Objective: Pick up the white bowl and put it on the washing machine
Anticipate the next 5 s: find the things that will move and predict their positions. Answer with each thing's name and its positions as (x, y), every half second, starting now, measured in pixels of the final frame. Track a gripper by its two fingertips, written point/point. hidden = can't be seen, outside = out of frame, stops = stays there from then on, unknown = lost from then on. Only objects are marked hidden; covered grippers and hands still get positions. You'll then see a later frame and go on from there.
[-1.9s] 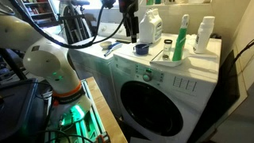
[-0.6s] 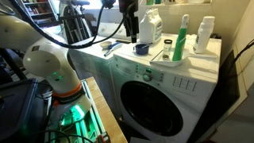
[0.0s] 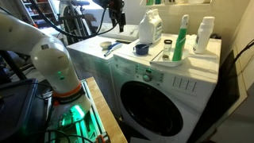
gripper: (122, 32)/(115, 27) (112, 28)/(104, 25) (113, 29)/(106, 26) (108, 37)/(104, 35) (106, 40)/(102, 37) (105, 41)/(102, 38) (105, 47)/(102, 43) (104, 48)/(104, 46) (106, 48)/(106, 47) (106, 46)/(106, 46) (105, 42)/(105, 41)

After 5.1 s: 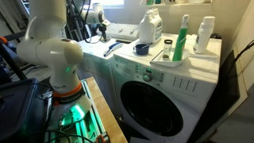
white bowl: (106, 39) (110, 35) (116, 31) (117, 34) (124, 35) (135, 36) (144, 34) (158, 28) (169, 30) (169, 36) (168, 40)
gripper: (106, 41)/(106, 41) (109, 38)/(109, 37) (115, 34)/(115, 33) (113, 37)/(113, 37) (122, 38)/(122, 37) (128, 39)/(128, 39) (137, 37)/(138, 36) (150, 32)/(150, 32) (163, 33)/(164, 33) (161, 40)/(162, 39) (159, 42)/(162, 40)

